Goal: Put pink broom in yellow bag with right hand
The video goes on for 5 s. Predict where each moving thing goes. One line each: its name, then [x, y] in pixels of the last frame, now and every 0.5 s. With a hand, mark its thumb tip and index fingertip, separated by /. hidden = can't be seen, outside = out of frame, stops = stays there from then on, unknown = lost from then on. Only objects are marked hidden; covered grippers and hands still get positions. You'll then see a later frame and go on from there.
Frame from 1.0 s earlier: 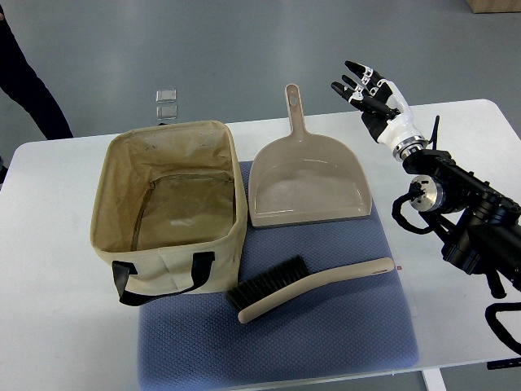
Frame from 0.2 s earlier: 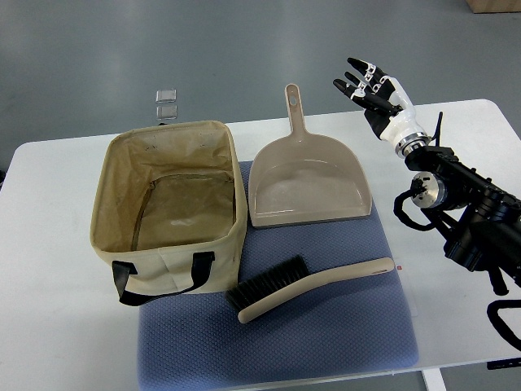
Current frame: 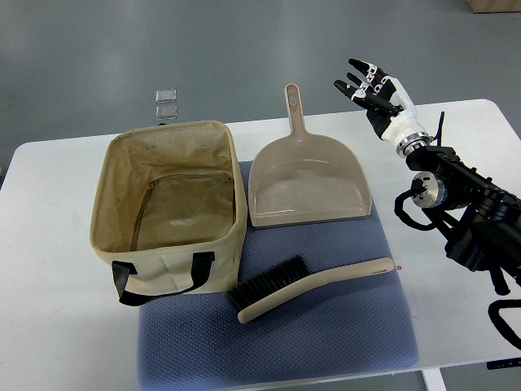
pink hand broom with black bristles: [304, 287] [304, 287] [304, 287] [304, 287] [304, 287] [304, 287] [304, 287] [303, 290] [303, 287] [318, 247] [346, 183]
right robot hand: [356, 97]/[335, 82] [345, 115]/[327, 95] [321, 156]/[310, 122] [352, 226]/[326, 195] [365, 272]/[332, 248] [362, 281]/[331, 260] [358, 281]/[330, 263] [348, 276]/[327, 265] [348, 263]/[330, 255] [366, 222]/[349, 214] [399, 167]/[382, 156]

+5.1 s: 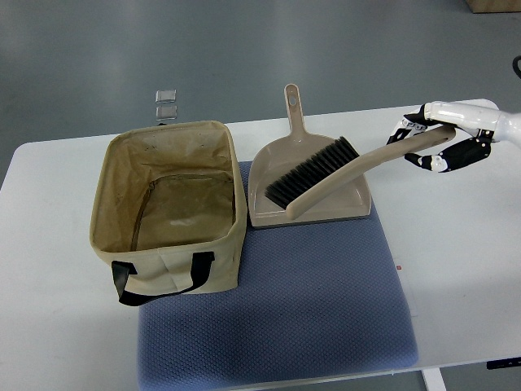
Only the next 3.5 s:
pink hand broom with black bristles: [352, 170] [324, 128] [239, 134] [205, 153] [190, 174] stops
right robot hand: [405, 156]/[388, 144] [376, 112]/[360, 100] [283, 114]/[267, 103] [251, 128]/[233, 115] [268, 134]/[240, 106] [307, 117]/[283, 95] [347, 100]/[326, 83] [379, 87]/[361, 74]

